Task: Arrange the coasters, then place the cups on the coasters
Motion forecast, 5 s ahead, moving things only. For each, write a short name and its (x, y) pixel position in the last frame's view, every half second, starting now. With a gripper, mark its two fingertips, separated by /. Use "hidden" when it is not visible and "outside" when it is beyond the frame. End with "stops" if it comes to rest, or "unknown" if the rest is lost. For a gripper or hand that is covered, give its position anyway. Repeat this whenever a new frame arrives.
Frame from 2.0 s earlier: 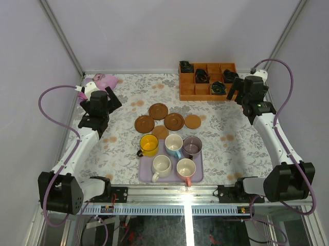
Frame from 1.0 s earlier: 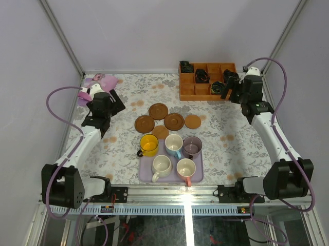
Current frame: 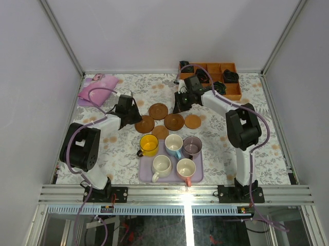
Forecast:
dark brown wooden coaster: (144, 124) (144, 124) (140, 120) (136, 114) (134, 113) (134, 112) stops
dark brown wooden coaster: (174, 121) (174, 121) (176, 119) (185, 108) (202, 108) (212, 111) (214, 114) stops
robot's left gripper: (142, 118)/(142, 118) (144, 121)/(144, 121) (138, 117)/(138, 117) (134, 111)/(134, 111) (132, 110)/(132, 110) (131, 107)/(132, 107) (132, 106)/(132, 106) (144, 102)/(144, 102) (148, 107)/(149, 107) (153, 110)/(153, 110) (161, 110)/(162, 110)
robot's right gripper: (174, 112)/(174, 112) (174, 122)/(174, 122) (174, 118)/(174, 118) (188, 106)/(188, 106) (205, 108)/(205, 108) (216, 110)/(216, 110) (218, 116)/(218, 116) (214, 106)/(214, 106) (212, 108)/(212, 108) (204, 111)/(204, 111) (200, 115)/(200, 115)

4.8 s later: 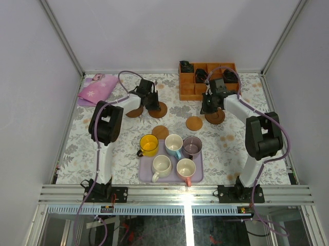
dark brown wooden coaster: (158, 110) (165, 113) (170, 115) stops
light wooden coaster: (160, 132) (160, 132) (160, 132) (160, 132) (160, 131) (157, 129) (155, 124) (152, 119) (150, 114) stops
light wooden coaster: (194, 124) (194, 124) (194, 124) (193, 122) (192, 120) (192, 119) (192, 119) (192, 119) (192, 119) (192, 116) (193, 116)
robot's left gripper: (159, 109)/(159, 109) (170, 114)/(171, 114) (165, 114)/(165, 114) (160, 124)/(160, 124) (158, 130)/(159, 130) (155, 126)/(155, 126) (148, 113)/(149, 113) (147, 108)/(147, 108) (148, 108)/(148, 108) stops
robot's right gripper: (201, 113)/(201, 113) (199, 122)/(199, 122) (194, 122)/(194, 122) (192, 115)/(192, 115) (192, 113)/(192, 113) (196, 115)/(196, 115) (196, 118)/(196, 118) (194, 120)/(194, 120) (191, 113)/(191, 113) (192, 110)/(192, 110) (194, 112)/(194, 112)

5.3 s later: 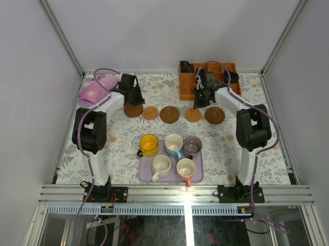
dark brown wooden coaster: (134, 109) (134, 109) (132, 111) (130, 115) stops
robot's left gripper: (142, 102)/(143, 102) (130, 108)/(130, 108) (128, 111)/(129, 111) (127, 115)/(127, 115) (131, 108)/(131, 108) (148, 105)/(148, 105) (150, 107)/(150, 107) (150, 109)/(151, 109) (151, 107)/(151, 107) (150, 99)/(151, 99) (143, 101)/(143, 101)
robot's right gripper: (194, 108)/(194, 108) (181, 111)/(181, 111) (175, 108)/(175, 108) (172, 111)/(172, 111) (173, 115)/(173, 115) (175, 117)/(175, 117) (178, 115)/(178, 115) (178, 115)/(178, 115) (183, 104)/(183, 104) (213, 112)/(213, 112) (217, 109)/(217, 109)

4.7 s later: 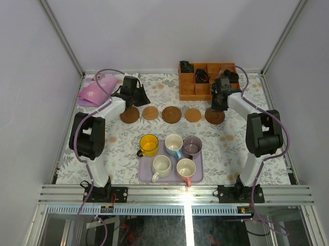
robot's left gripper: (148, 101)/(149, 101) (136, 100)/(137, 100) (136, 99)/(137, 99) (135, 102)/(136, 101) (131, 107)/(139, 103) (127, 108)/(140, 102) stops
robot's right gripper: (215, 111)/(215, 111) (217, 109)/(217, 109) (215, 111)/(215, 111) (223, 110)/(223, 110) (228, 120)/(228, 120) (228, 121)/(228, 121) (228, 121)/(228, 121) (226, 126)/(226, 126) (226, 121)/(226, 121) (229, 118)/(229, 118) (228, 118)/(228, 118)

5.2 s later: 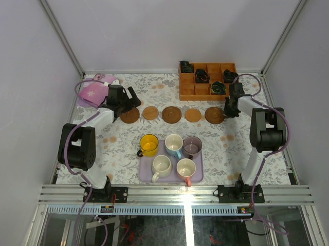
robot's left gripper: (126, 108)/(139, 101) (126, 108)/(139, 101) (126, 108)/(139, 101) (124, 105)/(138, 98) (116, 97)/(132, 91) (115, 96)/(131, 89) (120, 108)/(135, 102) (119, 110)/(134, 102) (120, 112)/(134, 104) (123, 113)/(138, 106) (123, 113)/(139, 107)
robot's right gripper: (226, 117)/(226, 117) (225, 117)/(225, 117) (228, 120)/(228, 120) (240, 105)/(244, 105) (243, 85)/(261, 91) (227, 97)/(239, 100) (213, 116)/(220, 115) (208, 130)/(208, 130) (199, 130)/(210, 128) (206, 143)/(214, 141) (202, 149)/(214, 150)

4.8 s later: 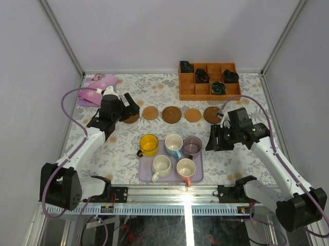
purple mug with black handle: (192, 147) (192, 147) (192, 147) (193, 144) (193, 144) (193, 145) (193, 145) (193, 144) (193, 144) (197, 135) (200, 120)
robot's right gripper: (206, 149)/(215, 149) (198, 149)/(209, 149) (199, 142)/(203, 142) (201, 139)/(202, 139) (201, 136)/(205, 134) (196, 133)/(210, 129) (188, 152)/(201, 148) (191, 155)/(200, 154) (195, 156)/(197, 156) (200, 150)/(203, 149) (213, 126)/(216, 126)

